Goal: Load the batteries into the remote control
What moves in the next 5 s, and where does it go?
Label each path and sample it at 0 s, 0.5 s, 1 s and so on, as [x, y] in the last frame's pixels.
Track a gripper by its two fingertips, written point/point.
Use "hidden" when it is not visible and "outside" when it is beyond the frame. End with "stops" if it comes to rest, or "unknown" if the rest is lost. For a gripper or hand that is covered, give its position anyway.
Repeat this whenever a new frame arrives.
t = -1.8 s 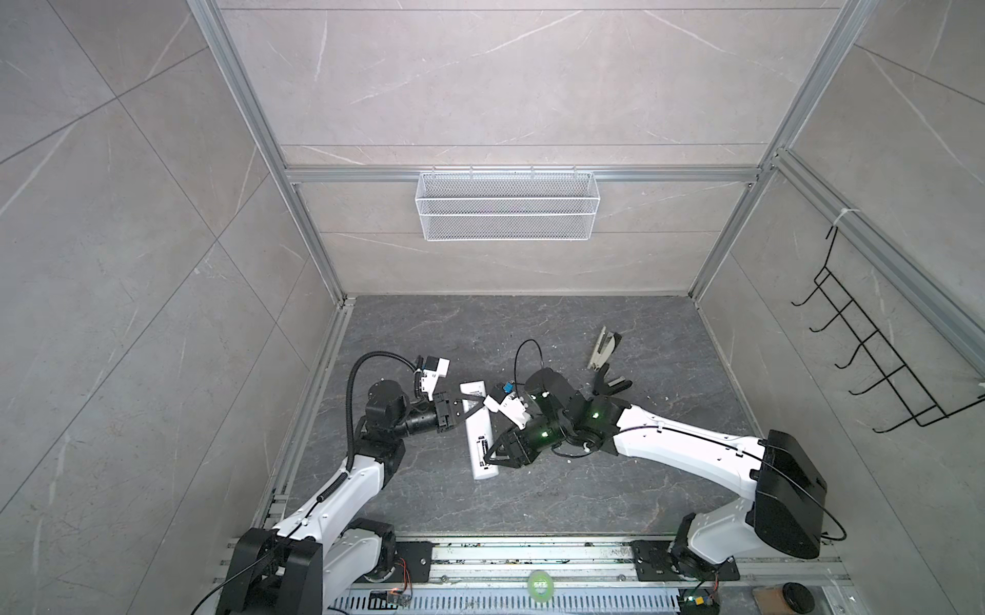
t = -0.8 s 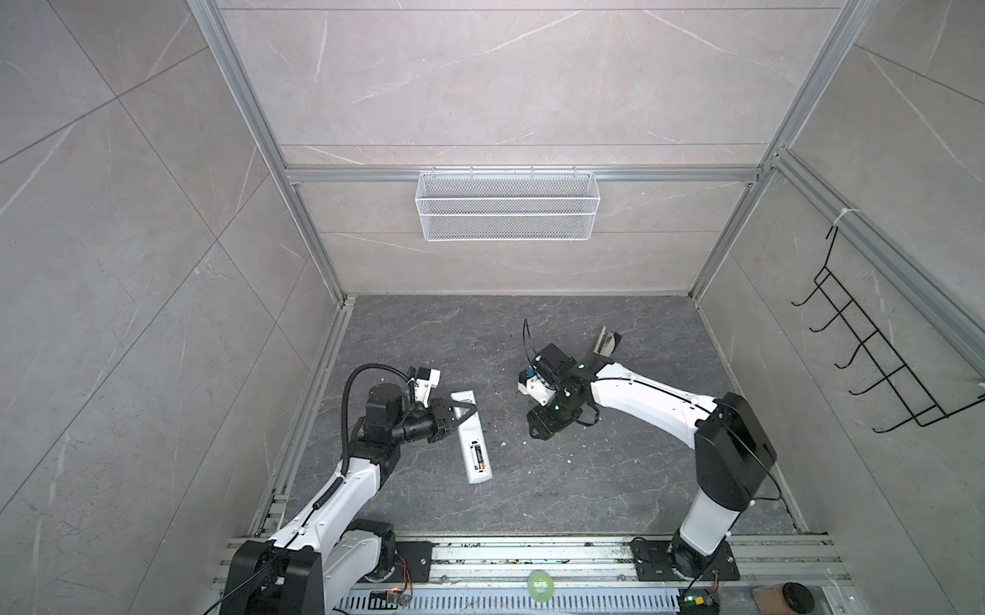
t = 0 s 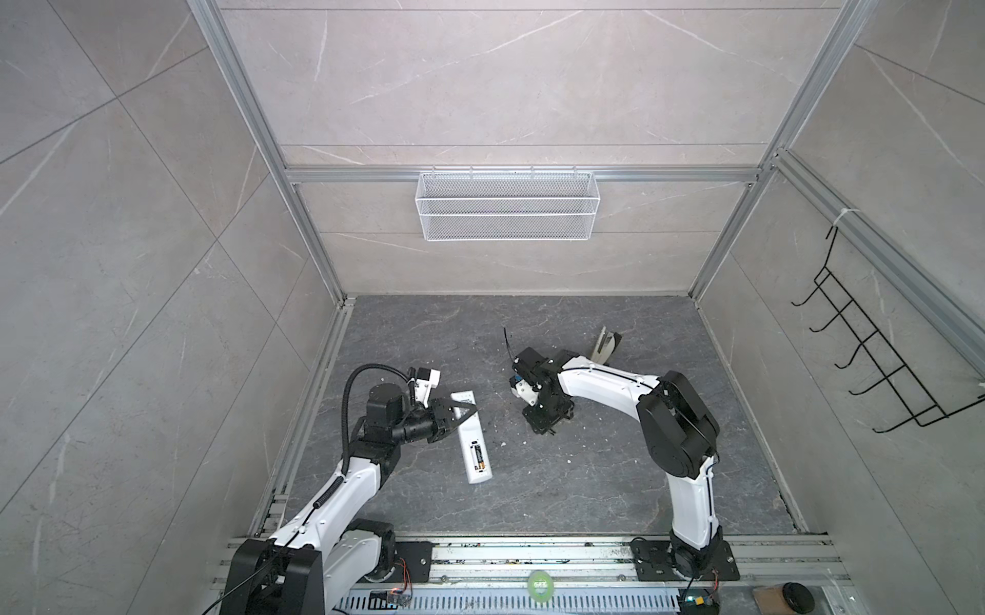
white remote control: [471, 437] [471, 437] [471, 437] [471, 434] [471, 425] [471, 419] stops
small black battery: [474, 457] [474, 457] [474, 457] [474, 454] [475, 445] [477, 439] stops
small black battery: [551, 430] [551, 430] [549, 430] [548, 427] [532, 425] [495, 429] [482, 432] stops
robot's left gripper: [473, 412]/[476, 410] [473, 412]/[476, 410] [474, 412]/[476, 410] [473, 410]/[475, 408] [471, 399]/[473, 397] [470, 393]/[472, 392] stops
robot's right gripper: [536, 432]/[547, 422] [539, 429]/[547, 423] [541, 427]/[545, 424] [542, 424]/[544, 422] [531, 406]/[533, 404] [485, 421]/[488, 418] [476, 421]/[478, 419] [473, 425]/[475, 422] stops

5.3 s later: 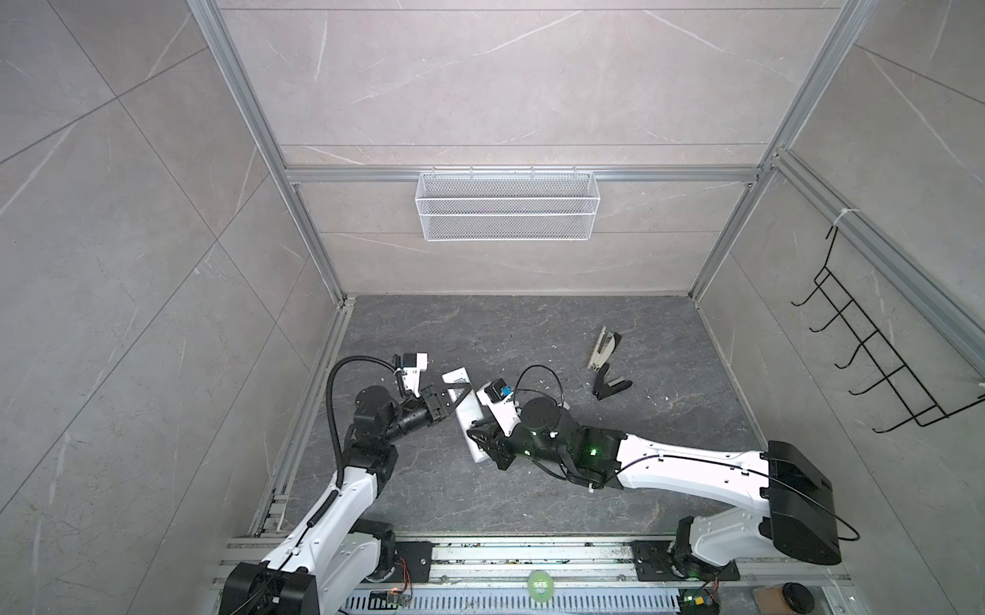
robot's right gripper: [468, 433]/[475, 425] [471, 436]/[485, 420] [475, 439]/[481, 416] [479, 449]/[481, 433] [476, 445]/[477, 436] [474, 445]/[474, 440] [473, 443]/[473, 440] [472, 444]/[473, 440] [490, 438]/[498, 418] [534, 410]/[559, 391] [541, 414]/[569, 398]

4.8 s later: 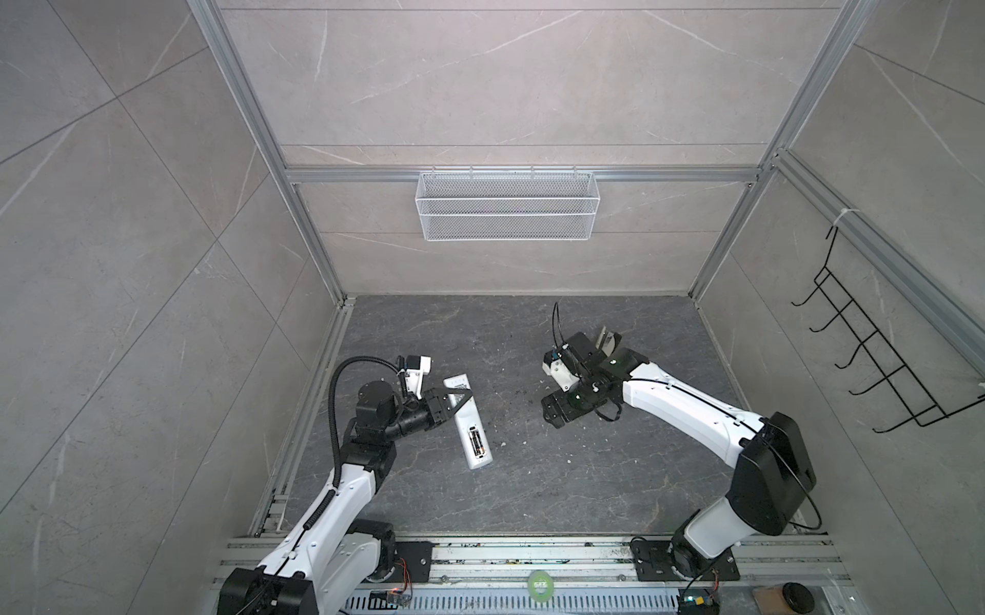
white battery cover: hidden [559, 411] [559, 411] [560, 413] [563, 419] [558, 430] stops
robot's right gripper: [546, 419]/[575, 403] [533, 403]/[560, 391] [528, 410]/[554, 400] [533, 414]/[559, 403] [539, 424]/[566, 414] [537, 441]/[565, 427] [536, 426]/[559, 414] [541, 425]/[559, 415] stops

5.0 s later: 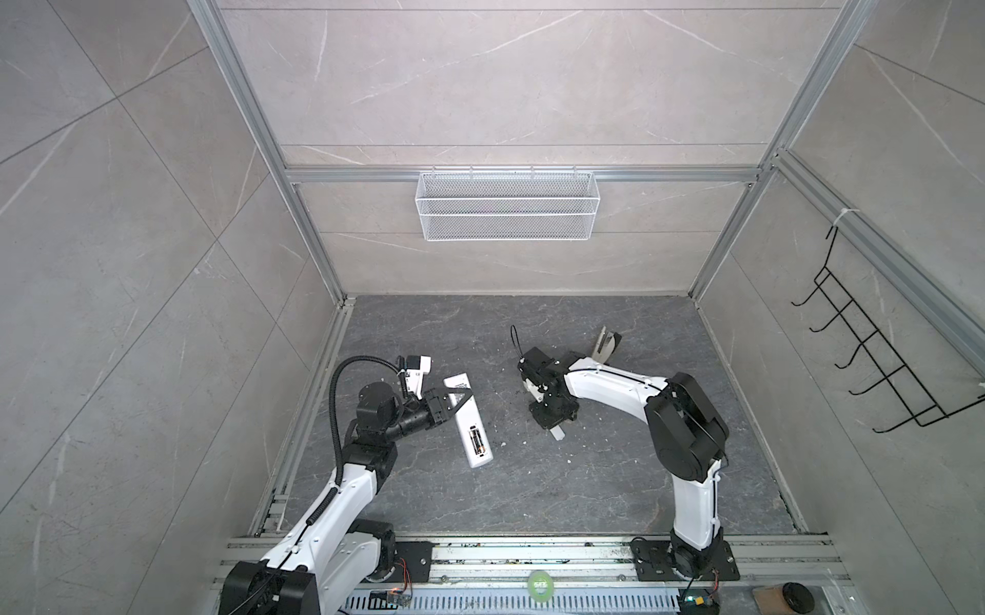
white battery cover: [556, 430] [545, 422] hidden [498, 434] [493, 430] hidden hidden hidden hidden hidden hidden
robot's right gripper: [546, 424]/[554, 419] [534, 411]/[542, 407] [509, 414]/[518, 408] [487, 411]/[496, 405] [483, 404]/[493, 399] [471, 409]/[481, 404] [469, 414]/[479, 408] [473, 418]/[482, 412] stops

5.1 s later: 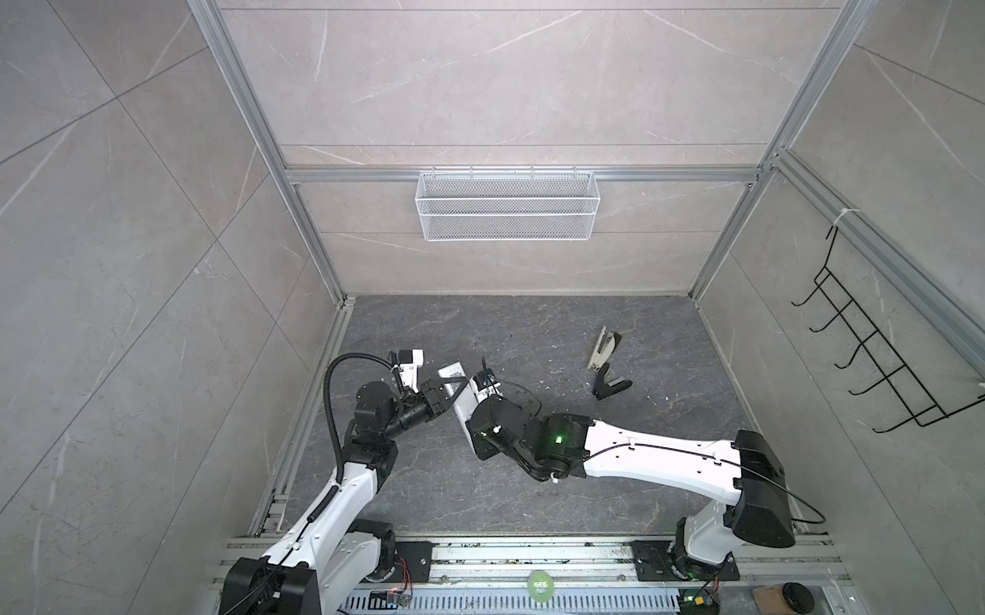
white remote control: [466, 409] [466, 409] [466, 409] [466, 409] [465, 409] [465, 412] [460, 415] [447, 416] [444, 416] [449, 413] [456, 409]
white battery cover: hidden [476, 432] [476, 432] [475, 432] [474, 432] [473, 434] [468, 436] [451, 437] hidden hidden hidden
robot's left gripper: [464, 383]/[466, 382] [464, 383]/[466, 382] [465, 384]/[467, 383] [465, 384]/[467, 383] [465, 384]/[467, 383] [465, 384]/[467, 383] [460, 389]/[463, 388] [443, 394]/[449, 392] [440, 400]/[446, 399] [448, 391]/[454, 391] [457, 386]/[462, 387]
robot's right gripper: [467, 424]/[488, 414] [469, 424]/[496, 411] [478, 414]/[506, 401] [473, 420]/[500, 407] [476, 421]/[502, 410] [473, 421]/[499, 410] [481, 422]/[509, 410] [516, 430]/[544, 415] [537, 433]/[565, 417] [546, 428]/[574, 414] [549, 424]/[577, 411]

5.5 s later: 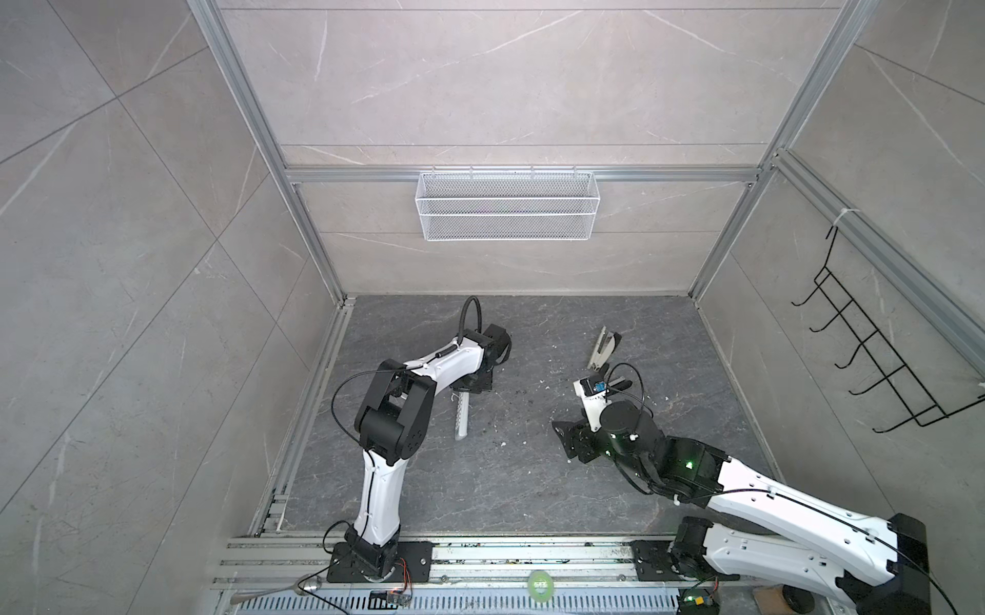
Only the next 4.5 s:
robot's left gripper: [463, 385]/[469, 385] [467, 385]/[476, 385] [471, 385]/[485, 386] [467, 388]/[485, 388] [451, 383]/[483, 384] [378, 393]/[416, 379] [362, 389]/[400, 379] stops
robot's right gripper: [553, 424]/[581, 411] [557, 422]/[585, 409] [562, 420]/[590, 407] [569, 421]/[598, 409] [583, 414]/[625, 402] [608, 392]/[652, 387] [626, 381]/[668, 381] [628, 374]/[668, 377] [624, 371]/[663, 373] [622, 377]/[660, 379]

